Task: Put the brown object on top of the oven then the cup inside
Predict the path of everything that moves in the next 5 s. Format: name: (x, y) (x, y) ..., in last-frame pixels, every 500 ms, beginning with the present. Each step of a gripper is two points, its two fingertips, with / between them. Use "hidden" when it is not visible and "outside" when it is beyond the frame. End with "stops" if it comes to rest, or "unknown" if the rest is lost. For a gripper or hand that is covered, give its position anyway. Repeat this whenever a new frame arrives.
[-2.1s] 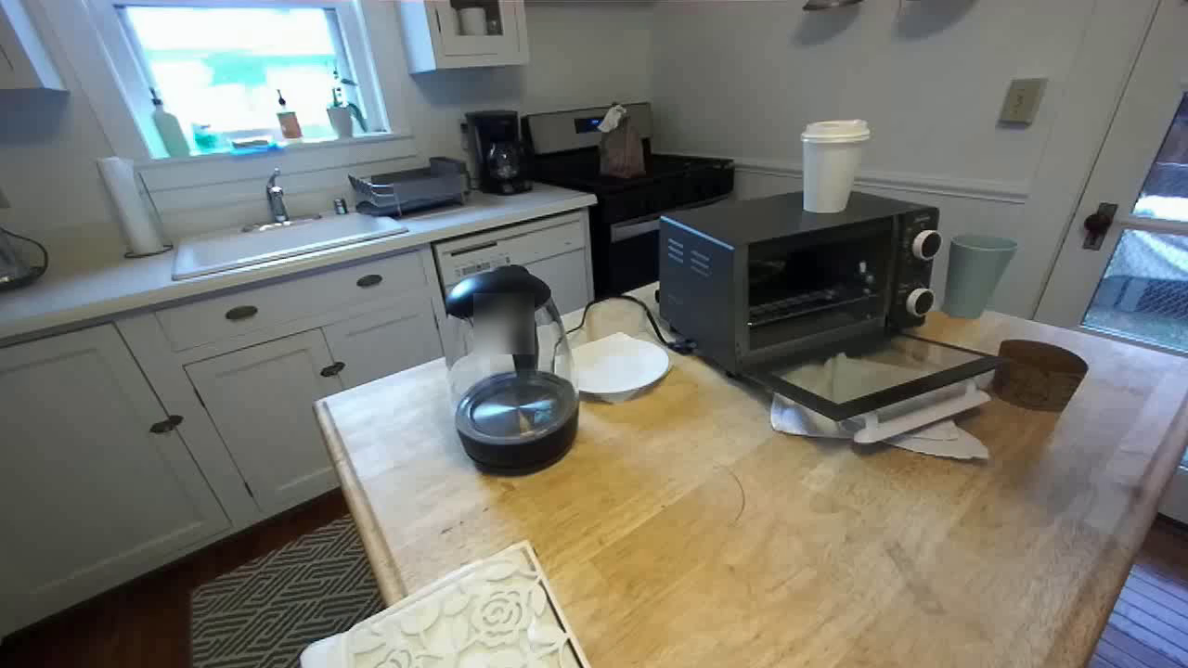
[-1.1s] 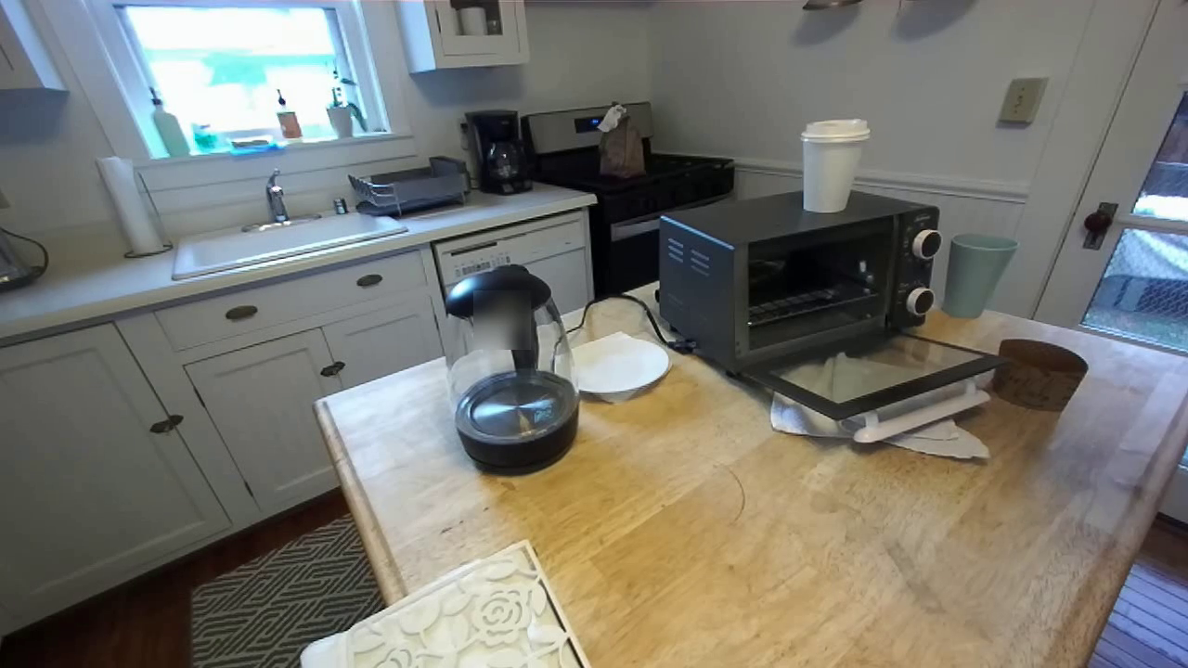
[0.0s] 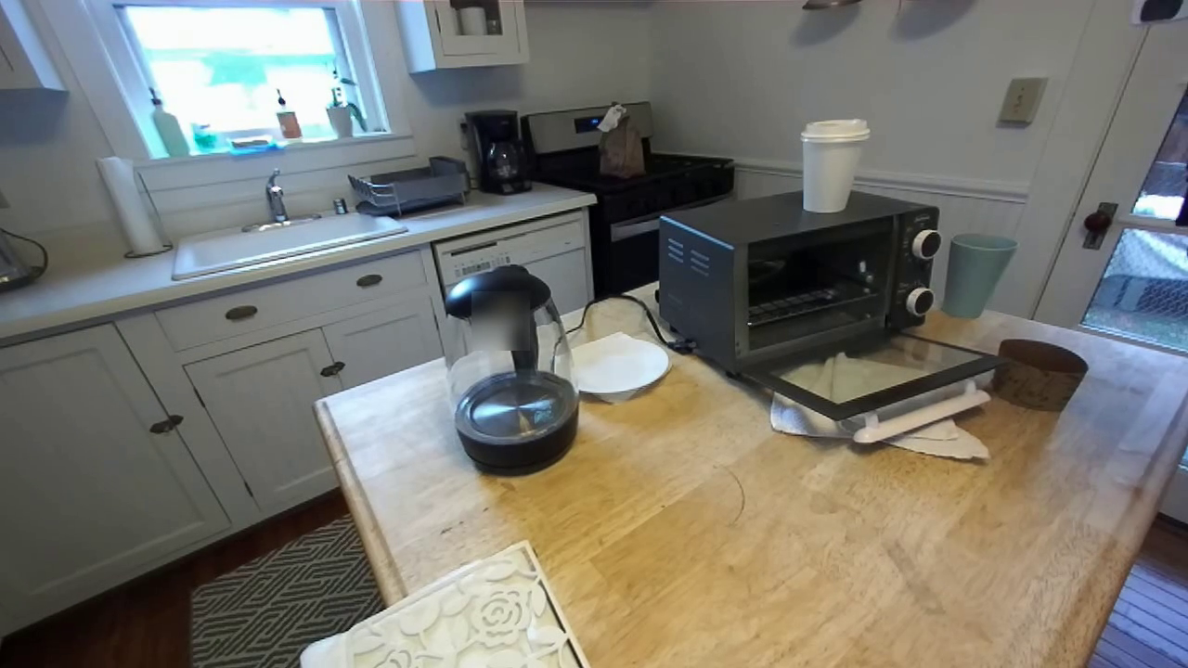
brown cardboard cup sleeve: (1039, 375) (1039, 375) (1039, 375) (1039, 375) (1026, 372) (1024, 371) (1028, 371) (1041, 368) (1064, 328) (1039, 233) (1021, 207)
gripper: outside (1146, 270)/(1150, 307) (1135, 275)/(1142, 313) (1107, 343)/(1114, 382) (1067, 362)/(1076, 401) (1047, 357)/(1064, 404) (1050, 378)/(1062, 409) (1065, 389)/(1066, 393) (1078, 342)/(1078, 343) (1068, 232)/(1069, 233) (1062, 220)/(1062, 221)

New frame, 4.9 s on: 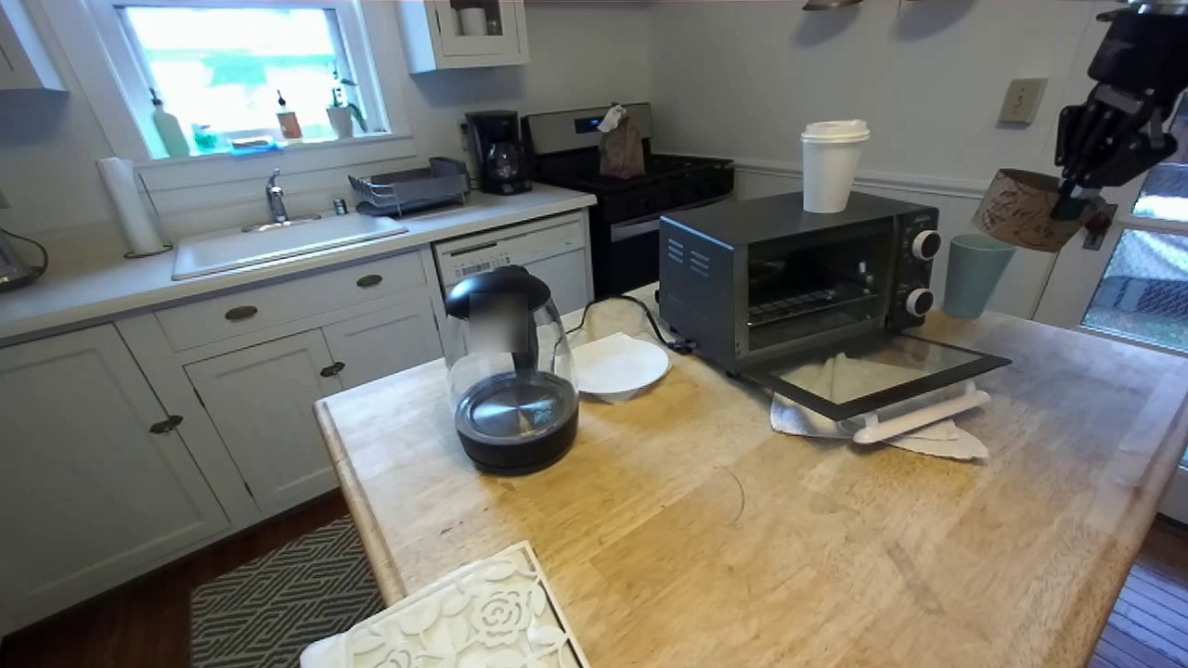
brown cardboard cup sleeve: (1030, 210) (960, 191) (830, 165) (777, 164) (770, 187) (767, 202) stops
gripper: (1062, 218)/(1062, 219) (979, 198)/(979, 198) (836, 167)/(837, 168) (792, 166)/(793, 167) (783, 187)/(783, 188) (775, 180)/(782, 188) (828, 55)/(835, 81) (1021, 55)/(1006, 86) (1130, 166)/(1107, 199) (1110, 190)/(1100, 221) (1077, 212)/(1088, 236)

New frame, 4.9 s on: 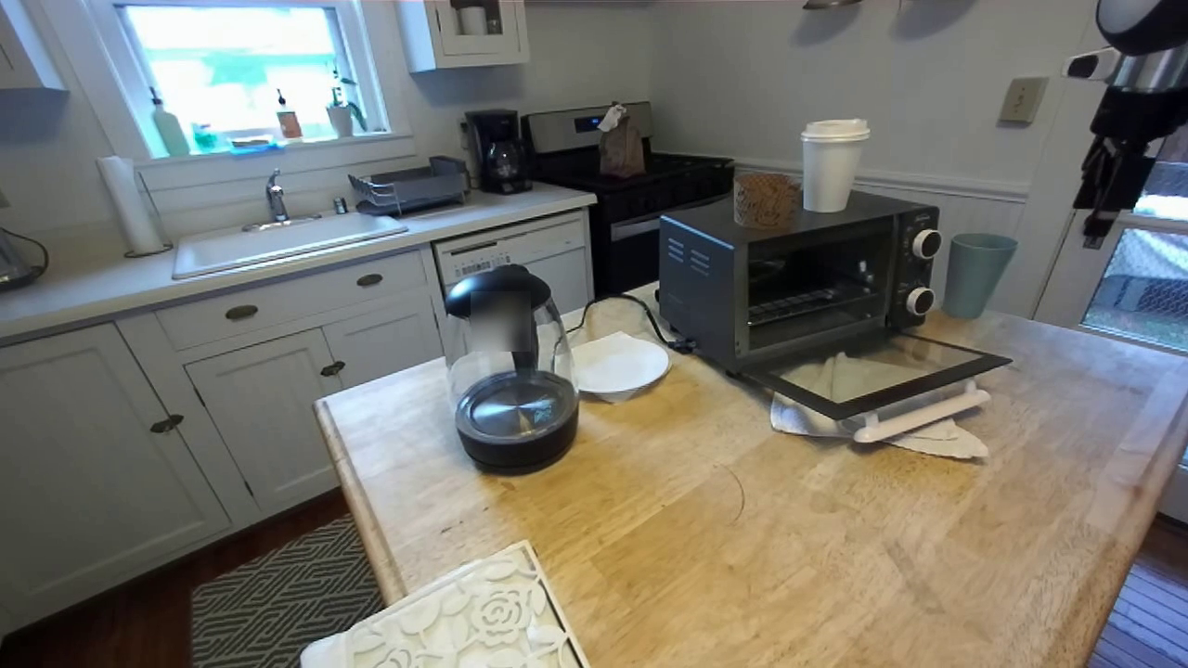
teal plastic cup: (976, 275) (976, 275) (976, 275) (976, 275) (978, 268) (981, 235) (966, 170) (952, 104) (924, 59) (860, 72) (795, 86)
gripper: (1084, 210)/(1093, 235) (1043, 229)/(1052, 252) (1000, 230)/(1010, 253) (994, 253)/(1000, 268) (997, 263)/(999, 266) (998, 219)/(998, 220) (1008, 114)/(1009, 115) (983, 22)/(986, 23) (979, 26)/(982, 27) (871, 70)/(874, 71) (802, 71)/(804, 72)

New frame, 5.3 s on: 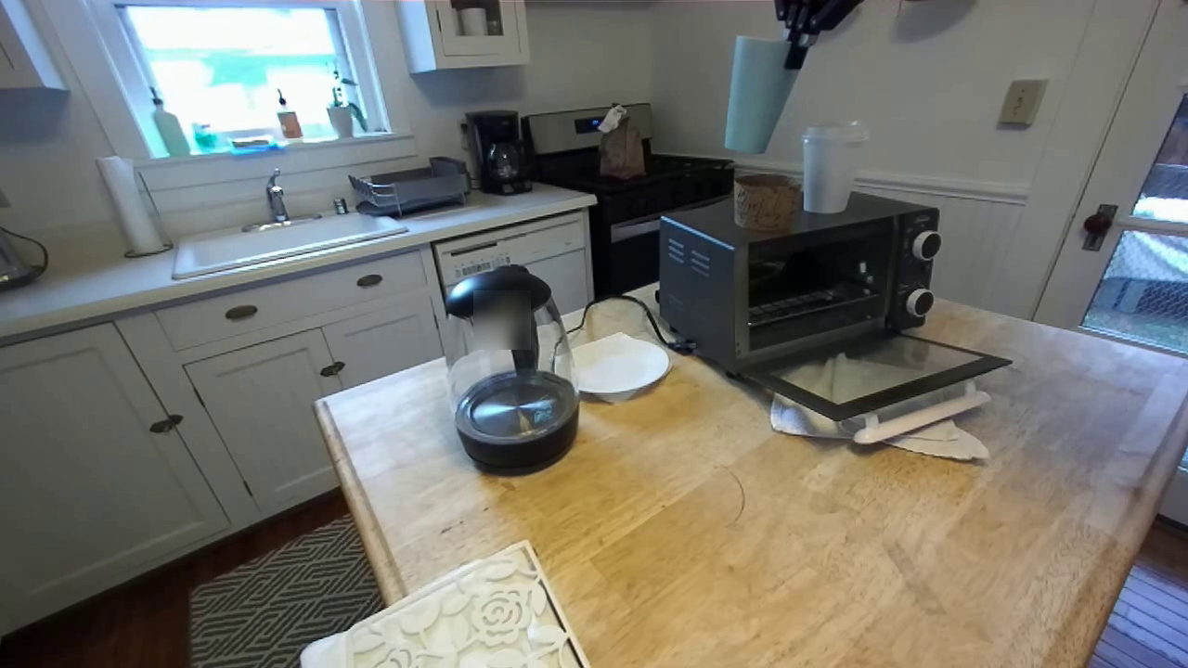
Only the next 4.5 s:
brown cardboard cup sleeve: (767, 202) (762, 199) (758, 195) (754, 192) (749, 190) (745, 191) (742, 191) (742, 191) (744, 191) (753, 191)
teal plastic cup: (761, 93) (767, 109) (774, 125) (776, 134) (770, 129) (766, 122) (762, 119) (754, 110) (753, 136) (758, 158)
gripper: (791, 68)/(793, 69) (808, 87)/(810, 88) (815, 98)/(818, 99) (805, 116)/(807, 117) (796, 103)/(798, 104) (793, 100)/(796, 101) (789, 100)/(791, 101) (782, 89)/(784, 90) (779, 109)/(781, 110) (770, 114)/(790, 123)

